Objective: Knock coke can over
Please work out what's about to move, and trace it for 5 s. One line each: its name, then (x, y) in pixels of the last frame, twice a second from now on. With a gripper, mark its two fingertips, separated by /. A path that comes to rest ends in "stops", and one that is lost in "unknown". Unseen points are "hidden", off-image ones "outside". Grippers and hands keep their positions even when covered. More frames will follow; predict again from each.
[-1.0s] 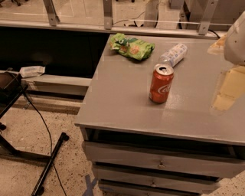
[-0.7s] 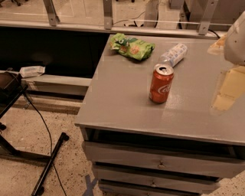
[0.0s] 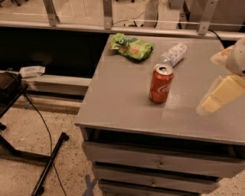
red coke can: (161, 83) (161, 83) (161, 83) (161, 83) (161, 83) (161, 83) (161, 83) (161, 83) (162, 83) (158, 74) (161, 57)
robot gripper: (201, 112)/(212, 59) (185, 99)/(206, 55) (169, 87)/(200, 50) (157, 77)/(197, 47) (153, 76)/(194, 45) (149, 77)/(189, 46) (147, 82)/(183, 54) (144, 86)/(177, 62) (148, 81)/(168, 68) (144, 72)/(164, 58) (145, 57)/(163, 40)

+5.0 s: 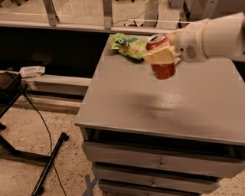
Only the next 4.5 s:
red coke can: (161, 57) (164, 52) (159, 55) (156, 63) (158, 74) (160, 85) (155, 89) (149, 90) stops
robot gripper: (145, 57)/(163, 40) (148, 53)/(161, 41) (144, 59)/(155, 46) (142, 69)/(151, 54) (145, 81)/(152, 66) (148, 94)/(153, 77) (149, 102)/(154, 77) (150, 105)/(156, 71) (155, 102)/(158, 69) (195, 95)/(196, 48)

